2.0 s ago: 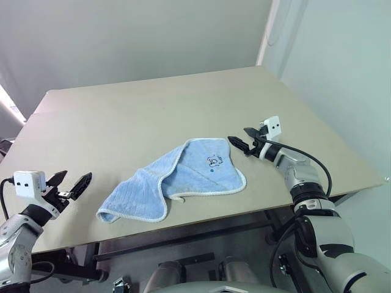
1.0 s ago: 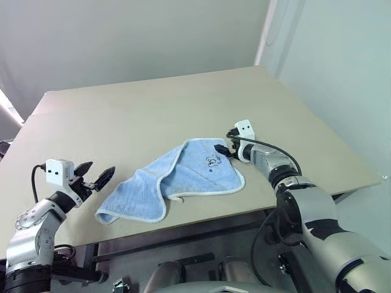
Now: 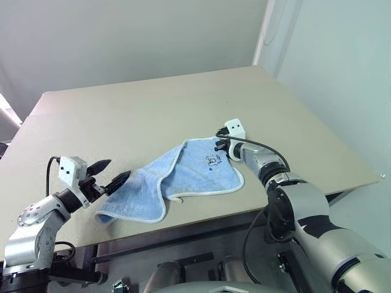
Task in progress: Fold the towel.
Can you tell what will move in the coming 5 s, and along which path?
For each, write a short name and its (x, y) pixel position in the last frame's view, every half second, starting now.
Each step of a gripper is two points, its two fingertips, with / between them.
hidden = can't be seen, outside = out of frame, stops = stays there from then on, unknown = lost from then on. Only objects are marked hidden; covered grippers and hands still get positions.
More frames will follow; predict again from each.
light blue towel: (172, 179) (172, 179) (172, 179) (172, 178) (165, 164) (156, 90) (156, 137) (159, 179) (163, 180) (167, 181) (166, 178)
left gripper: (111, 160)/(131, 171) (149, 199)/(162, 223) (152, 202)/(162, 223) (154, 206)/(156, 208) (101, 145)/(102, 147) (75, 66)/(76, 68) (81, 132)/(82, 134) (81, 192)/(82, 194) (86, 182)/(88, 183) (91, 171)/(93, 173) (93, 166)/(95, 168)
right gripper: (216, 141)/(218, 139) (218, 139)/(219, 137) (218, 139)/(218, 137) (218, 139)/(218, 137) (228, 121)/(229, 119) (233, 73)/(234, 71) (218, 114)/(220, 114) (224, 166)/(226, 165) (229, 168)/(231, 167) (235, 170)/(236, 169) (232, 166)/(235, 164)

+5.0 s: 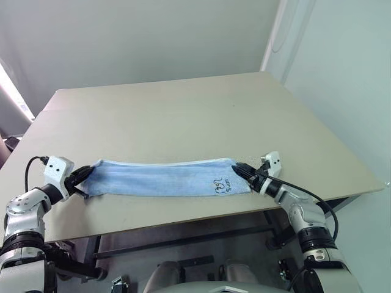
light blue towel: (166, 178) (164, 178) (164, 178) (164, 178) (165, 178) (174, 177) (190, 177) (185, 177) (170, 178) (167, 180) (165, 181)
left gripper: (93, 166)/(95, 168) (86, 165)/(97, 171) (94, 180)/(103, 188) (105, 191)/(113, 201) (112, 190)/(119, 200) (112, 189)/(119, 199) (110, 191)/(117, 201) (110, 193)/(117, 202) (111, 194)/(119, 203) (108, 195)/(116, 204) (105, 195)/(114, 203)
right gripper: (232, 166)/(235, 164) (227, 161)/(241, 156) (241, 171)/(251, 175) (238, 176)/(246, 186) (230, 173)/(238, 181) (248, 171)/(250, 172) (264, 165)/(266, 166) (247, 158)/(249, 158) (199, 159)/(201, 158) (188, 162)/(191, 157) (180, 155)/(187, 146)

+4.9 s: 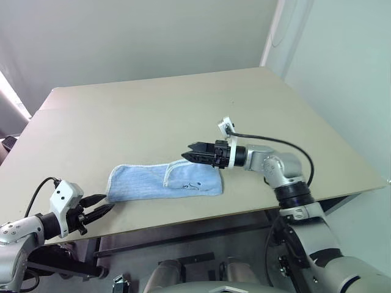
light blue towel: (166, 181) (164, 182) (162, 184) (162, 184) (165, 182) (158, 183) (127, 188) (138, 187) (149, 187) (155, 187) (156, 187)
left gripper: (106, 195)/(114, 204) (102, 192)/(113, 199) (97, 189)/(111, 194) (101, 191)/(115, 193) (119, 194)/(122, 196) (113, 194)/(115, 195) (77, 196)/(78, 198) (108, 195)/(110, 197) (139, 193)/(141, 195) (157, 187)/(161, 193) (155, 163)/(161, 177)
right gripper: (181, 155)/(188, 146) (177, 156)/(184, 147) (172, 157)/(181, 147) (172, 157)/(182, 149) (176, 154)/(187, 148) (179, 155)/(191, 149) (186, 160)/(197, 153) (193, 160)/(205, 154) (200, 160)/(212, 154) stops

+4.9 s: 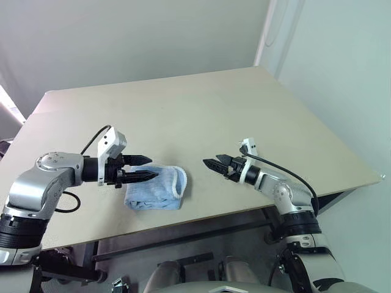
light blue towel: (156, 187) (158, 188) (159, 188) (158, 188) (157, 187) (152, 188) (149, 188) (152, 153) (163, 142) (171, 147) (172, 149)
left gripper: (152, 161)/(158, 174) (167, 175)/(172, 189) (172, 179)/(178, 193) (146, 175)/(153, 190) (130, 184)/(139, 199) (124, 189)/(134, 203) (123, 190)/(133, 203) (113, 183)/(125, 192) (103, 182)/(117, 189) (99, 179)/(113, 186) (98, 174)/(112, 180)
right gripper: (203, 161)/(216, 156) (198, 167)/(208, 158) (195, 173)/(205, 164) (190, 182)/(197, 180) (178, 190)/(185, 192) (156, 186)/(169, 191) (156, 187)/(161, 189) (157, 150)/(160, 152) (167, 141)/(170, 142) (174, 149)/(181, 157) (185, 159)/(195, 162)

